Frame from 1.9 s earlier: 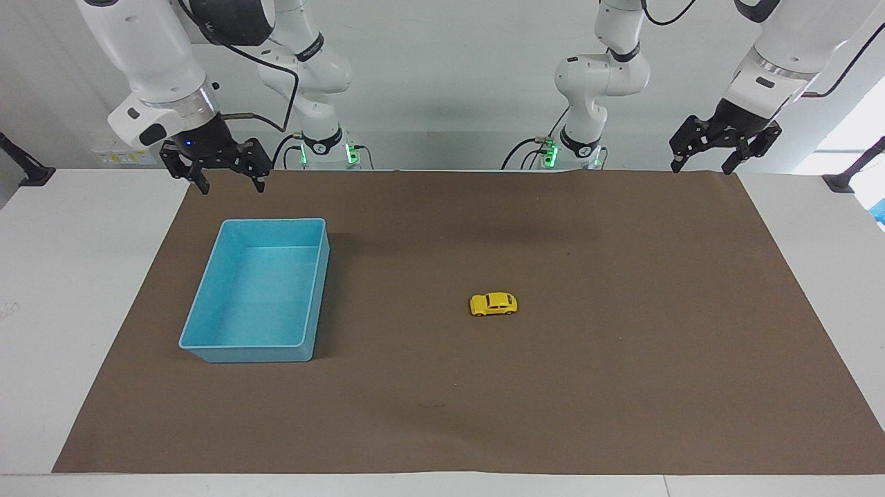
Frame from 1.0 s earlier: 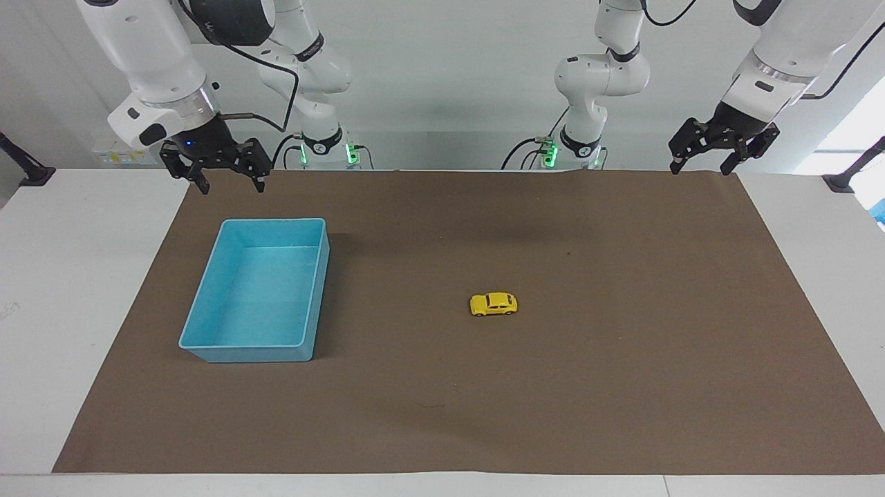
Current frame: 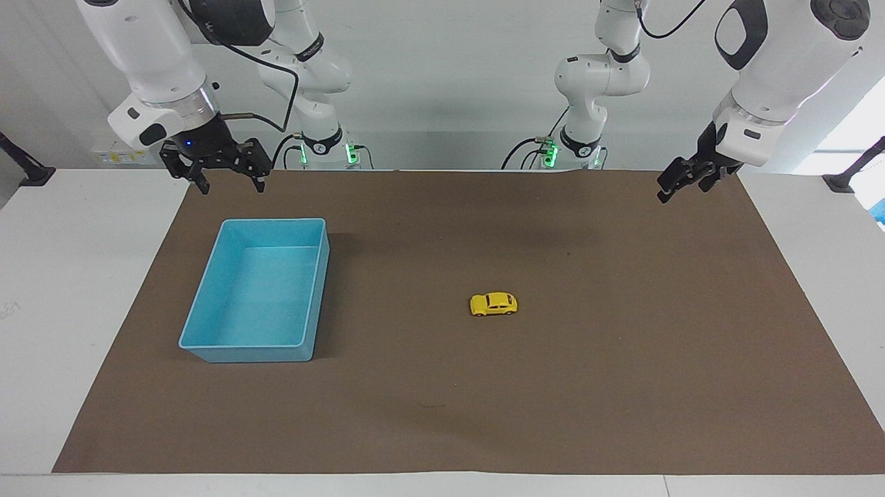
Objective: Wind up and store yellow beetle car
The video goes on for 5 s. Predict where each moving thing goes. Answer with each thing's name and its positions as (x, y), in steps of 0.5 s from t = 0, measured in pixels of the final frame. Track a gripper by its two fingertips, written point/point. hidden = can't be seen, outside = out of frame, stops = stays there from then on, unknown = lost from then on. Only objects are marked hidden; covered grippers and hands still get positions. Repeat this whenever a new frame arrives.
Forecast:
robot's left gripper: (666, 198)/(704, 188) (658, 213)/(687, 194) (647, 225)/(664, 198) (642, 237)/(648, 206) (616, 261)/(605, 227) (571, 294)/(551, 260) (522, 312)/(505, 280) (499, 312)/(483, 282) (494, 311)/(485, 293) stops

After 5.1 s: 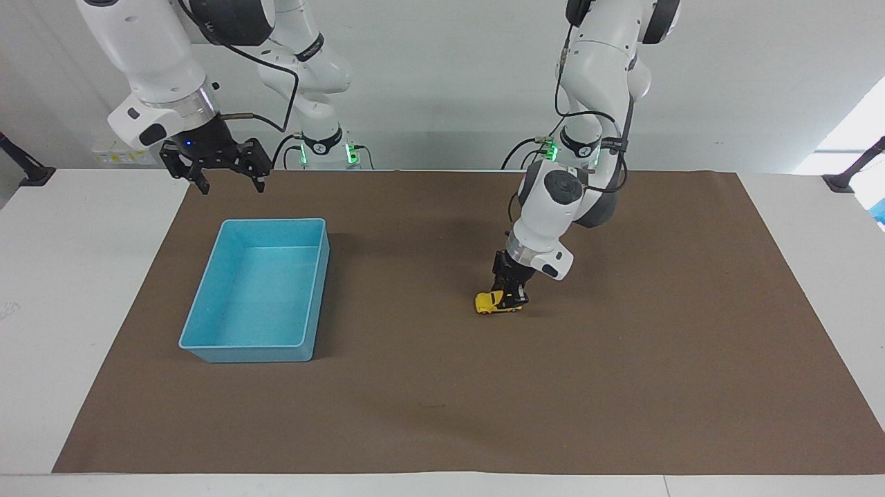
yellow beetle toy car: (499, 302) (529, 302) (533, 302) (509, 302) (427, 301) (352, 301) stops
robot's left gripper: (502, 310)/(496, 295) (533, 311)/(528, 296) (539, 311)/(534, 296) (556, 320)/(545, 288) (569, 312)/(555, 278) (591, 317)/(574, 282) (630, 312)/(614, 278) (641, 295)/(639, 263) (635, 274)/(657, 254) (640, 255)/(676, 245) (655, 232)/(697, 229)
robot's right gripper: (208, 190)/(259, 189) (208, 190)/(259, 189) (208, 190)/(259, 189) (208, 190)/(259, 189) (208, 190)/(259, 189) (208, 190)/(259, 189) (208, 190)/(259, 189) (208, 190)/(259, 189) (208, 190)/(259, 189) (228, 186)/(277, 190) (269, 183)/(311, 198)

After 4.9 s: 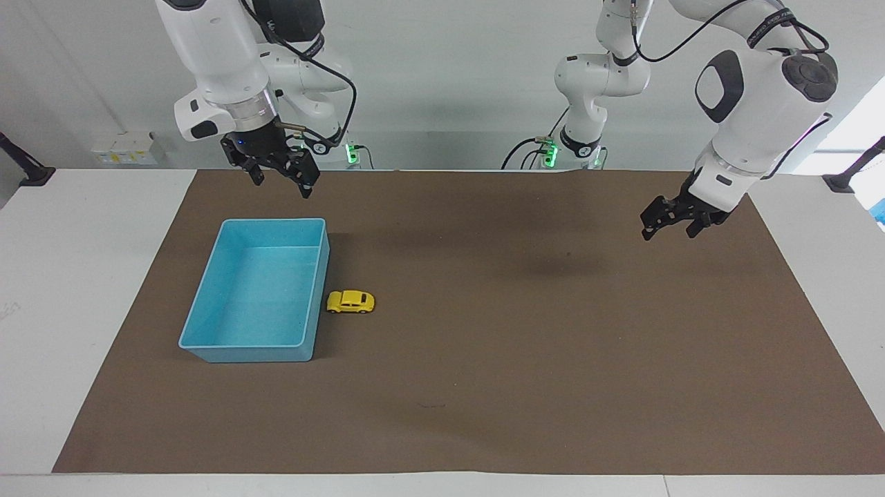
robot's left gripper: (650, 237)/(691, 234) (666, 211)/(710, 210) (672, 187)/(719, 186) (678, 173)/(726, 173) (677, 158)/(726, 159) stops
robot's right gripper: (262, 182)/(306, 194) (290, 187)/(324, 208) (322, 198)/(339, 228) (339, 222)/(340, 258) (346, 256)/(346, 291) (349, 271)/(349, 304) (351, 281)/(351, 313) (350, 283)/(350, 315) (350, 292)/(350, 310) (357, 291)/(357, 307) (351, 281)/(351, 297)

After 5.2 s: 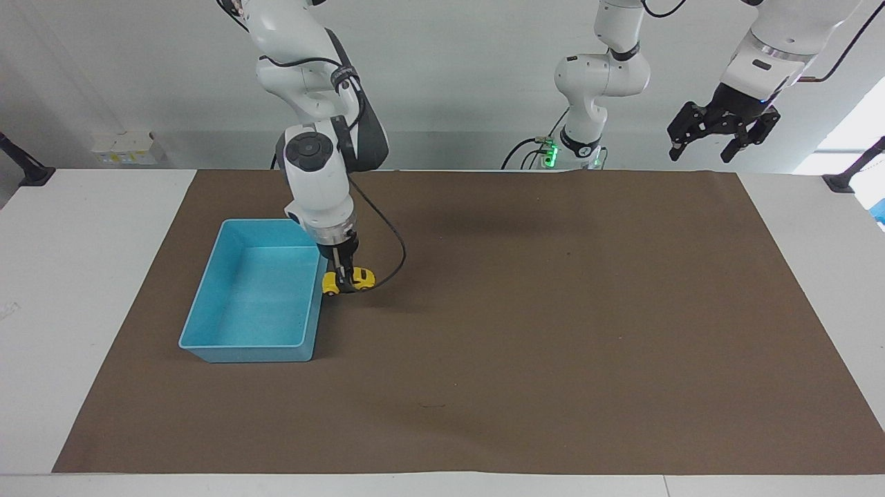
yellow beetle toy car: (348, 280) (347, 266) (324, 261) (277, 265) (248, 266) (250, 268) (262, 281) (270, 289) stops
robot's right gripper: (349, 275)/(349, 291) (346, 257)/(352, 272) (321, 255)/(333, 267) (272, 257)/(287, 266) (241, 257)/(260, 262) (244, 261)/(264, 264) (255, 276)/(274, 277) (260, 288)/(278, 288) (243, 286)/(283, 286) (224, 274)/(269, 274) (219, 255)/(266, 256)

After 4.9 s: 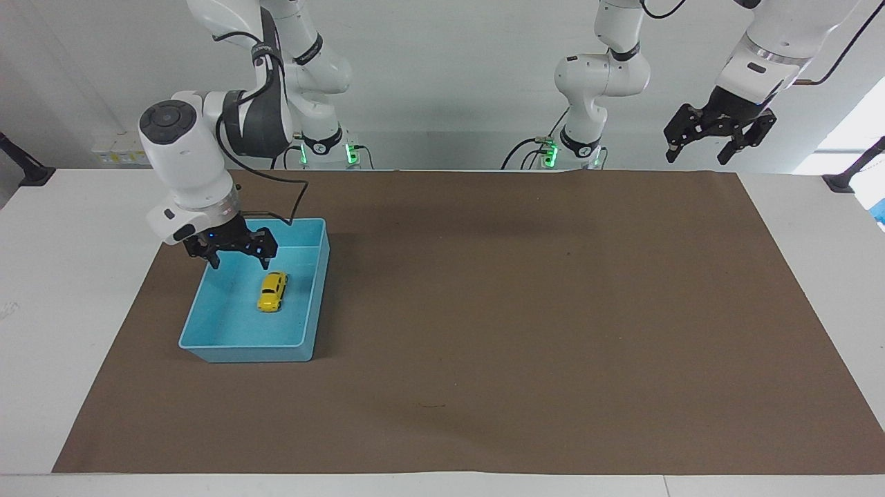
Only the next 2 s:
robot's right gripper: (218, 265)/(264, 265) (244, 232)/(291, 233) (232, 203)/(281, 205) (226, 192)/(276, 194) (234, 190)/(282, 190)

